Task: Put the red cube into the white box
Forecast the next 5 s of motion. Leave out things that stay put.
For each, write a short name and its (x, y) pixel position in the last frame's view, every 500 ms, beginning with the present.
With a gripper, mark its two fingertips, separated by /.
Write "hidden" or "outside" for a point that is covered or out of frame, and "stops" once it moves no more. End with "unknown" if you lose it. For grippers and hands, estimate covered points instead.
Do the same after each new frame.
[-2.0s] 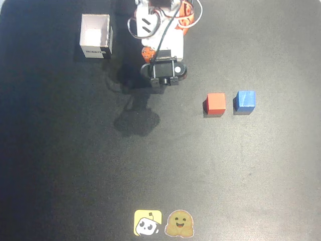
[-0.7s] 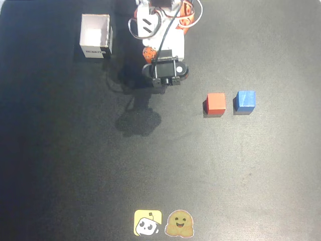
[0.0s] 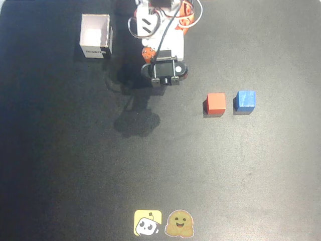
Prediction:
gripper: (166, 84)/(166, 84) (165, 86)/(165, 86) (174, 94)/(173, 94) (196, 106)/(192, 106) (211, 114)/(200, 116) (218, 113)/(206, 116) (220, 113)/(207, 116) (212, 106)/(200, 109) (227, 102)/(214, 106) (227, 102)/(212, 106) (228, 106)/(210, 111)

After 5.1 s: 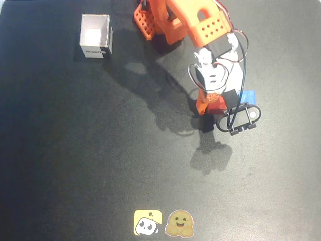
red cube: (216, 103) (216, 103) (213, 104) (205, 103) (185, 101) (147, 94) (105, 70) (96, 50) (87, 31) (85, 24) (87, 19)
gripper: (228, 107)/(210, 112) (227, 107)/(215, 110) (223, 109)/(213, 111) (217, 105)/(206, 107) (197, 107)/(186, 109) (158, 106)/(147, 107) (110, 89)/(99, 86) (87, 70)/(76, 65) (86, 50)/(76, 45) (80, 31)/(72, 23) (91, 29)/(84, 21)

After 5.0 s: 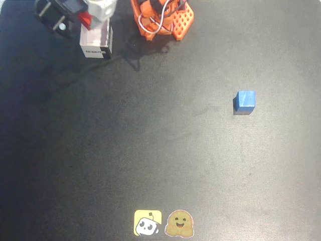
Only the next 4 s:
red cube: (87, 19) (93, 20) (99, 21) (98, 34) hidden hidden (96, 42) stops
gripper: (91, 29)/(84, 21) (95, 36)/(88, 28) (94, 37)/(86, 28) (90, 39)/(80, 27) (87, 40)/(87, 40) (109, 70)/(109, 70) (159, 93)/(159, 93) (161, 84)/(161, 84) (162, 83)/(162, 83)

